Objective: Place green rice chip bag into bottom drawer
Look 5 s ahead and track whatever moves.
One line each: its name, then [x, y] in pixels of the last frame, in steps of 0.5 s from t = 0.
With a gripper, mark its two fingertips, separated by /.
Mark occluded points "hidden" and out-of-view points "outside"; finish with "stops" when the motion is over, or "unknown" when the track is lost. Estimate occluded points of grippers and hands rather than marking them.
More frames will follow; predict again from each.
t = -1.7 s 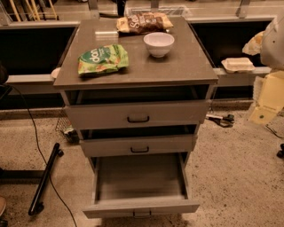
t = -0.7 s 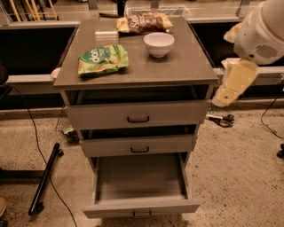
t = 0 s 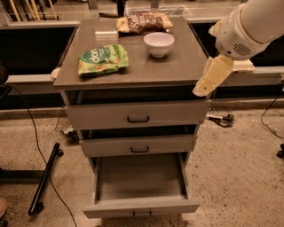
robot gripper: [198, 94]/[199, 82] [177, 88]/[179, 77] [161, 84]/[162, 74] [150, 81]/[150, 71] [142, 78]/[142, 67] [131, 71]/[131, 60] [121, 69]/[121, 55] [114, 72]/[112, 53] [109, 75]/[107, 52] [106, 77]/[104, 53] [104, 78]/[103, 53]

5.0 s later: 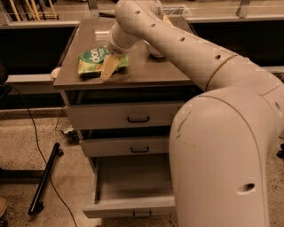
green rice chip bag: [103, 59] [103, 60] [103, 60] [102, 60] [102, 59] [104, 57] [108, 57] [112, 58] [114, 60] [117, 65] [123, 72]
robot gripper: [104, 78]/[103, 53] [102, 77]/[102, 52] [101, 76]/[101, 52] [99, 75]/[101, 53] [99, 73]/[99, 55] [102, 65]/[102, 53] [107, 62]/[106, 53] [111, 64]/[111, 54] [114, 67]/[114, 56] [118, 72]/[117, 60] [124, 80]/[123, 67]

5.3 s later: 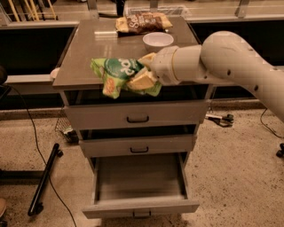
green rice chip bag: [126, 77] [140, 92] [153, 106] [152, 107] [159, 117] [169, 130] [173, 141] [174, 146] [175, 155] [175, 160] [176, 163]
robot gripper: [128, 85]/[127, 72] [141, 100]/[141, 87] [152, 113]/[154, 102] [151, 114]/[153, 102] [159, 125]/[160, 113] [169, 137]/[170, 126] [174, 148]/[174, 137] [175, 152]/[175, 142] [176, 161]/[176, 151] [176, 167]/[177, 157] [176, 170]/[177, 160]

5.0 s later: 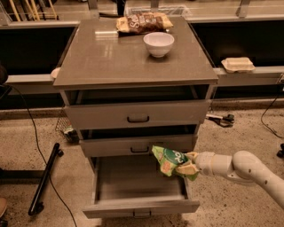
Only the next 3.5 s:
green rice chip bag: [176, 163] [175, 165] [173, 167] [170, 169] [165, 171] [161, 174] [158, 175] [157, 175]
robot gripper: [176, 170]/[177, 160] [176, 172]/[176, 163] [173, 174]/[174, 165] [170, 175]/[171, 167] [165, 177]/[166, 169] [161, 179]/[162, 171] [158, 179]/[159, 172] [156, 179]/[157, 172]

